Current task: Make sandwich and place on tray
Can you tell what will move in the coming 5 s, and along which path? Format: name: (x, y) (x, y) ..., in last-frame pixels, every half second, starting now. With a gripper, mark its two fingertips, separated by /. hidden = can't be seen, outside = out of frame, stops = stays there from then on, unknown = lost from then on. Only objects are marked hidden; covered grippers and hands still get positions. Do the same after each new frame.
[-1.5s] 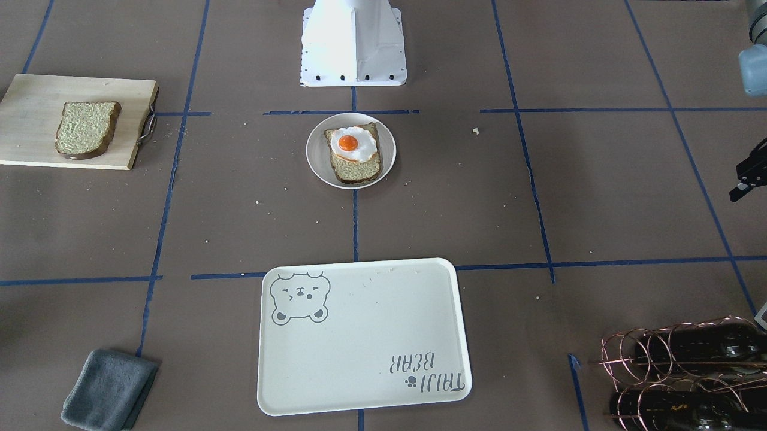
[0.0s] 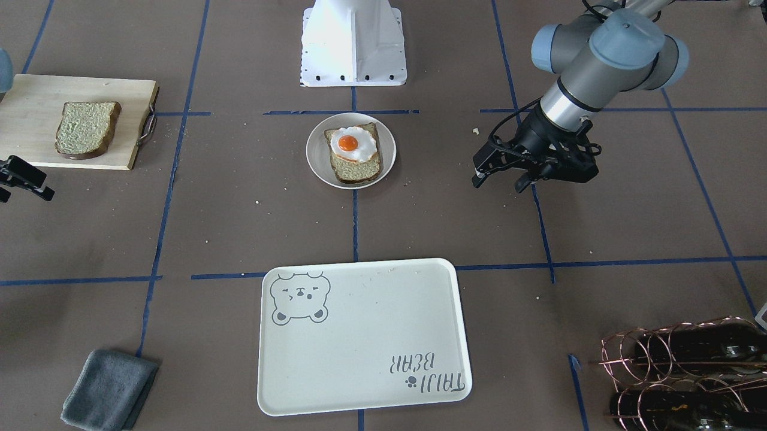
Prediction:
plain bread slice: (88, 128) (88, 128) (88, 128) (88, 128) (89, 129) (93, 130) (96, 131) (109, 128) (101, 128) (97, 131) (125, 142)
robot's left gripper: (515, 190)/(476, 185) (487, 175)/(449, 171) (482, 174)/(444, 170) (483, 176)/(445, 172) (484, 178)/(446, 174) (485, 178)/(447, 175) (485, 179)/(448, 175) (486, 181)/(448, 178) (487, 185)/(449, 182) stops
robot's right gripper: (48, 197)/(8, 199) (86, 155)/(48, 154) (78, 128)/(39, 126) (76, 126)/(42, 124) (76, 126)/(49, 125) (69, 128)/(63, 127) (74, 128)/(74, 128) (83, 124)/(83, 124) (77, 118)/(77, 118) (61, 114)/(61, 114) (83, 127)/(83, 127)

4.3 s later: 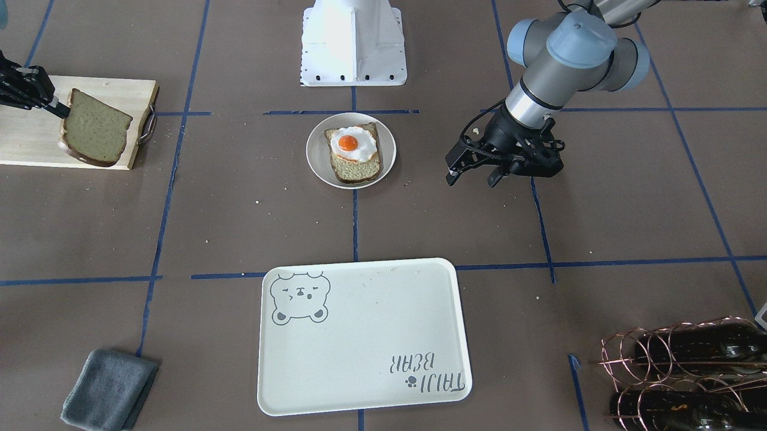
plain bread slice: (95, 128) (99, 135) (158, 150) (248, 146) (344, 136) (361, 131) (359, 142) (354, 156) stops
robot's left gripper: (487, 185)/(450, 183) (487, 188)/(450, 186) (486, 189)/(449, 187) (486, 189)/(448, 188) (484, 188)/(447, 185) (484, 187)/(447, 185) (484, 187)/(446, 185) (481, 188)/(443, 185) (479, 186)/(442, 184) (452, 167)/(415, 169) (418, 147)/(390, 151)
robot's right gripper: (68, 115)/(68, 115) (67, 118)/(66, 118) (122, 134)/(122, 134) (259, 134)/(259, 134) (338, 120)/(337, 120) (344, 116)/(343, 116) (330, 141)/(330, 141) (331, 147)/(325, 149) (337, 135)/(303, 144) (292, 147)/(249, 149) (235, 167)/(187, 170)

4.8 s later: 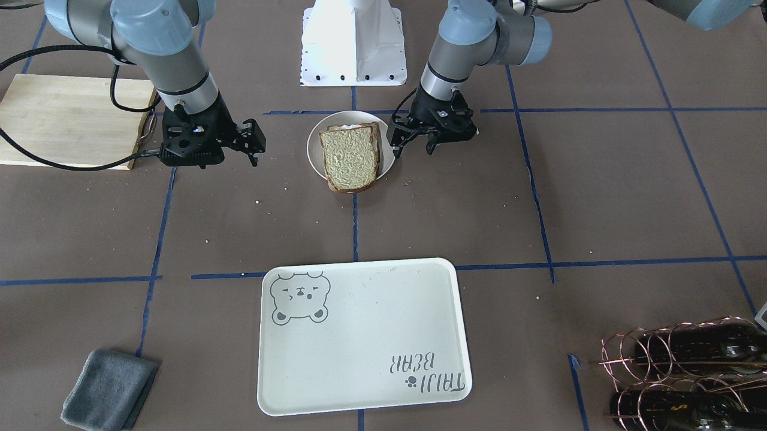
plain bread slice: (351, 159) (351, 159) (351, 159) (351, 159) (346, 161) (335, 164) (338, 211) (355, 296) (373, 349) (368, 357) (363, 364)
round white plate: (351, 148) (351, 148) (351, 148) (351, 148) (347, 149) (338, 150) (339, 193) (351, 273) (362, 326) (359, 334) (356, 341)
bread slice with fried egg: (355, 151) (355, 151) (355, 151) (355, 151) (351, 151) (342, 153) (344, 193) (355, 269) (364, 319) (360, 327) (356, 335)
robot's left gripper: (428, 154)/(395, 157) (408, 146)/(391, 148) (401, 147)/(389, 149) (396, 149)/(385, 150) (387, 143)/(384, 144) (372, 139)/(370, 138) (388, 172)/(386, 172) (391, 245)/(389, 246) (391, 289)/(390, 291) (387, 296)/(385, 298) (426, 272)/(404, 285)
robot's right gripper: (256, 161)/(209, 163) (209, 172)/(159, 177) (196, 175)/(146, 180) (194, 175)/(144, 180) (187, 177)/(136, 182) (131, 184)/(77, 191) (44, 176)/outside outside outside outside outside

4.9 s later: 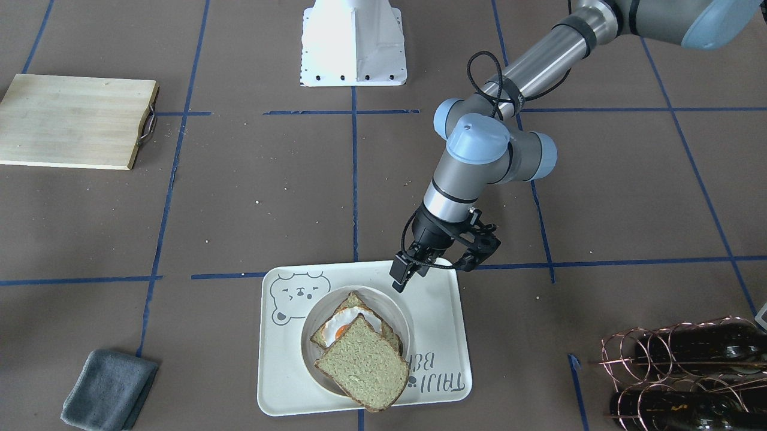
robot's left gripper: (420, 275)/(399, 289) (496, 238)/(459, 243) (589, 223)/(538, 220) (717, 210)/(657, 200) (764, 204)/(708, 193) outside/(731, 202) outside outside outside stops

